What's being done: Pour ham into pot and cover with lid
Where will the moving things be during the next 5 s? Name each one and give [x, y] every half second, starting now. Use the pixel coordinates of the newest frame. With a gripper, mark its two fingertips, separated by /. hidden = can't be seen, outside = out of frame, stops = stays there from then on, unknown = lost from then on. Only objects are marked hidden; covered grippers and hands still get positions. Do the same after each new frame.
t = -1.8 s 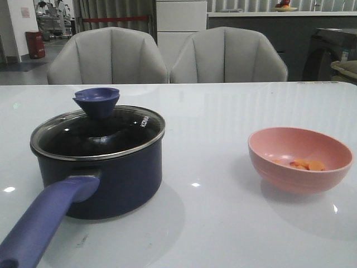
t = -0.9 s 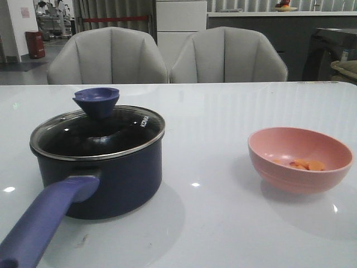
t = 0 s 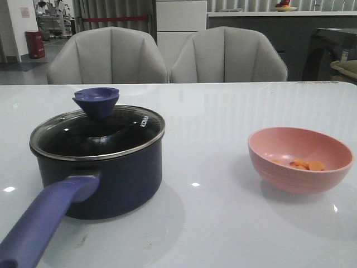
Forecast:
glass lid with blue knob: [98, 128] [98, 128] [98, 128] [98, 128] [98, 128] [98, 128] [98, 128] [98, 128] [98, 129] [98, 128] [91, 119]
left gripper: outside outside outside outside outside [18, 51]/[79, 54] [63, 81]/[124, 85] [64, 102]/[127, 101] [68, 117]/[129, 113] [76, 114]/[128, 109] [70, 103]/[121, 101]

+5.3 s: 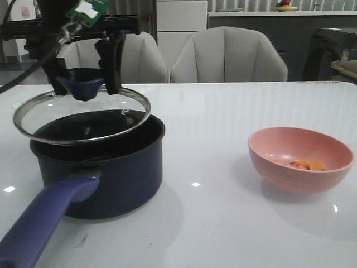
glass lid with blue knob: [83, 111] [19, 75] [1, 137] hidden [0, 175] [1, 177] stops
left gripper: [61, 94]/[113, 93] [0, 58]/[45, 57] outside outside outside outside outside outside outside outside outside

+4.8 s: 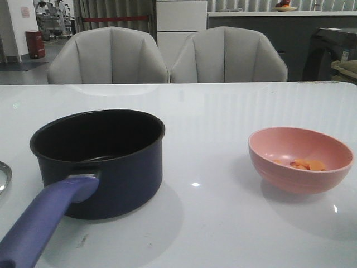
pink bowl: [300, 160] [300, 160] [301, 160] [300, 156] [292, 139] [266, 111] [180, 53] [115, 33] [97, 12] [90, 16] [102, 32]
orange ham slices: [304, 165] [304, 165] [304, 165] [301, 161] [289, 143] [261, 118] [175, 77] [119, 64] [105, 53] hidden hidden
right gripper: outside outside [334, 131]/[356, 142] [306, 143]/[348, 151] [306, 136]/[334, 142] [288, 115]/[306, 119] [204, 50]/[222, 52] [129, 31]/[147, 35] [108, 20]/[123, 26] [102, 37]/[116, 41] [108, 30]/[127, 36]

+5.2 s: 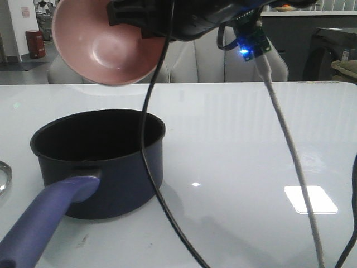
pink bowl: [109, 37] [205, 66] [300, 96] [309, 145] [307, 152] stops
right gripper: [112, 19]/[134, 27] [216, 61]/[236, 67] [319, 104]/[337, 108] [331, 146]/[351, 147] [331, 123]/[354, 123] [339, 60]/[356, 67] outside outside outside outside outside

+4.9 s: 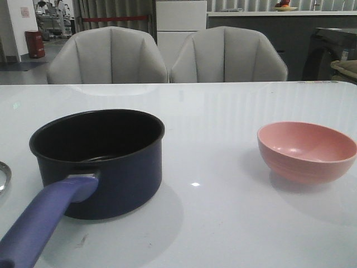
glass lid with blue knob: [2, 178] [2, 178] [2, 178] [2, 178] [2, 178] [1, 178] [1, 160] [20, 124] [50, 86] [66, 101] [83, 117]
left gripper: outside outside outside outside outside outside outside outside [24, 67]/[70, 67] [43, 80]/[88, 81] [62, 93]/[106, 96]

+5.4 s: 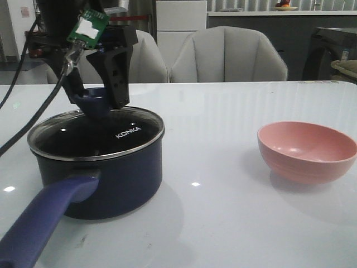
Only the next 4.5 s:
left gripper: [76, 103]/[120, 107] [73, 86]/[116, 92] [4, 18]/[49, 22] outside outside outside outside outside outside outside

